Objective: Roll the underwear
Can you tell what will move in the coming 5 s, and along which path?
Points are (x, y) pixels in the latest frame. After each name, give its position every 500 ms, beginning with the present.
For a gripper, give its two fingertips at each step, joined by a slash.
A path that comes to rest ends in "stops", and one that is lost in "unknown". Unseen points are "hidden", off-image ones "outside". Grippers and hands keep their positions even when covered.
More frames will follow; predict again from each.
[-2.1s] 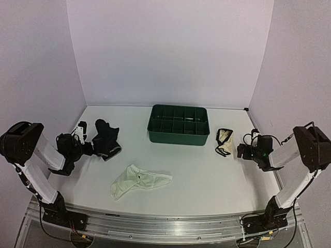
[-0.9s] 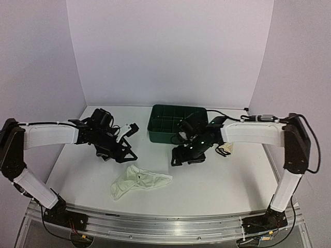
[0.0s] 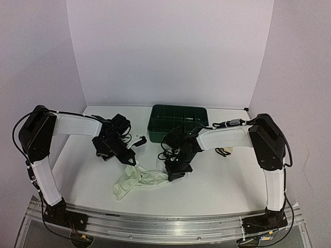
pale green underwear: (138, 180) (160, 132) (157, 146) (153, 161) (154, 169) (156, 172) (155, 169) (156, 154) (157, 147) (150, 179) (148, 185)
robot's left gripper: (134, 164)/(134, 164) (138, 122)/(138, 123) (128, 111)/(128, 112) (142, 129)/(141, 131) (146, 122)/(148, 131) (137, 168)/(132, 180) (138, 173)/(135, 178) (140, 133)/(140, 133) (136, 139)/(136, 139) (127, 183)/(123, 188) (127, 171)/(121, 180)
robot's right gripper: (170, 179)/(170, 179) (187, 121)/(187, 121) (167, 141)/(167, 141) (165, 171)/(165, 171) (182, 185)/(182, 185) (178, 185)/(178, 185) (173, 177)/(173, 178) (171, 124)/(171, 124) (173, 153)/(173, 153) (169, 197)/(178, 198) (157, 160)/(161, 159)

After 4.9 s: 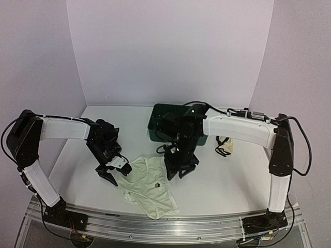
pale green underwear: (148, 185) (148, 185) (157, 176) (158, 176) (157, 174) (158, 173) (157, 173) (156, 174) (154, 175) (154, 176) (152, 180)
robot's left gripper: (126, 175)/(117, 185) (124, 176)/(118, 184) (132, 191)/(124, 199) (139, 179)/(133, 186) (136, 176)/(135, 177) (135, 173)/(135, 174) (131, 174)/(131, 175) (126, 181)/(126, 181) (125, 183)/(125, 184) stops
robot's right gripper: (168, 178)/(178, 176) (156, 168)/(156, 167) (169, 158)/(169, 158) (168, 159)/(168, 159) (162, 165)/(169, 161) (163, 202)/(164, 187) (166, 205)/(166, 198) (167, 209)/(167, 201) (166, 206)/(166, 197) (168, 205)/(168, 205) (166, 203)/(166, 203)

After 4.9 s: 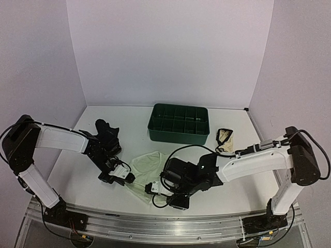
pale green underwear: (153, 178) (150, 189) (158, 188) (158, 187) (158, 186) (158, 186) (158, 185) stops
robot's left gripper: (124, 184)/(124, 184) (122, 186)/(121, 187) (130, 174)/(130, 174) (134, 174)/(134, 174) (134, 172)/(134, 172) (135, 169)/(135, 169) (133, 160)/(134, 164) (137, 170)/(137, 174) (136, 172)/(135, 176) (130, 175)/(130, 179) (134, 178)/(133, 183)
robot's right gripper: (167, 203)/(167, 203) (164, 202)/(164, 202) (176, 175)/(176, 175) (179, 178)/(179, 178) (182, 178)/(182, 178) (182, 177)/(185, 176) (177, 166)/(180, 165) (166, 174)/(166, 174) (165, 167)/(165, 167) (163, 193)/(164, 192) (169, 195)/(170, 195)

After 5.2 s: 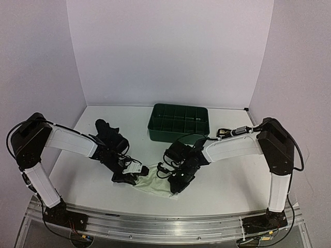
pale green underwear: (159, 181) (158, 180) (157, 179) (156, 179) (156, 179) (156, 179) (156, 178) (156, 176) (156, 174) (153, 174) (154, 177)
robot's left gripper: (136, 180)/(134, 185) (132, 183)/(130, 189) (128, 170)/(129, 177) (156, 152)/(160, 159) (163, 156)/(165, 162) (162, 160)/(163, 165) (160, 164)/(161, 164) (160, 159)/(160, 160) (160, 156)/(160, 157) (160, 170)/(160, 170) (157, 179)/(157, 179)
robot's right gripper: (172, 191)/(173, 191) (177, 187)/(178, 186) (175, 174)/(176, 173) (174, 169)/(174, 169) (171, 176)/(171, 176) (171, 175)/(171, 175) (171, 175)/(171, 175) (174, 172)/(174, 172) (172, 178)/(172, 178) (171, 175)/(171, 175) (173, 173)/(173, 173)

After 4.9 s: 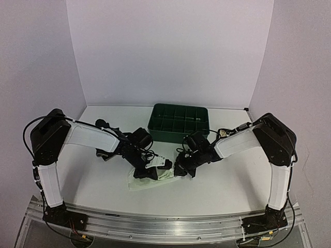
pale green underwear: (154, 177) (155, 177) (155, 176) (155, 176) (156, 176) (158, 176) (160, 176) stops
robot's left gripper: (157, 178)/(157, 179) (158, 177)/(158, 177) (159, 176)/(159, 176) (160, 175)/(159, 176) (160, 175)/(159, 176) (158, 172)/(157, 179) (143, 181)/(142, 185) (142, 179)/(141, 182) (142, 178)/(141, 182) (150, 169)/(147, 177) (159, 167)/(159, 170)
robot's right gripper: (171, 173)/(171, 173) (178, 168)/(184, 172) (171, 161)/(179, 168) (169, 167)/(177, 173) (171, 170)/(178, 174) (173, 173)/(173, 173) (176, 173)/(176, 173) (181, 173)/(181, 173) (182, 177)/(182, 178) stops

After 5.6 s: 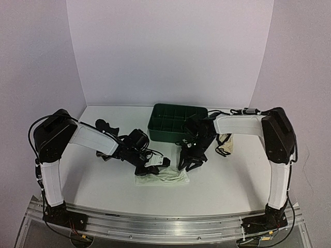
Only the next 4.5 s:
pale green underwear: (162, 176) (162, 176) (161, 176) (159, 172) (156, 168) (156, 165) (163, 163) (159, 164) (156, 167) (154, 169)
robot's left gripper: (157, 171)/(157, 173) (158, 169)/(157, 172) (158, 169)/(157, 171) (155, 158)/(155, 161) (149, 146)/(148, 153) (135, 164)/(135, 167) (146, 150)/(146, 152) (147, 146)/(149, 151) (141, 157)/(145, 163) (147, 164)/(150, 168)
robot's right gripper: (179, 169)/(186, 170) (181, 182)/(186, 172) (172, 183)/(173, 173) (171, 183)/(172, 180) (168, 178)/(169, 177) (166, 176)/(167, 175) (163, 177)/(166, 175) (151, 175)/(155, 176) (143, 173)/(149, 175) (141, 176)/(147, 178)

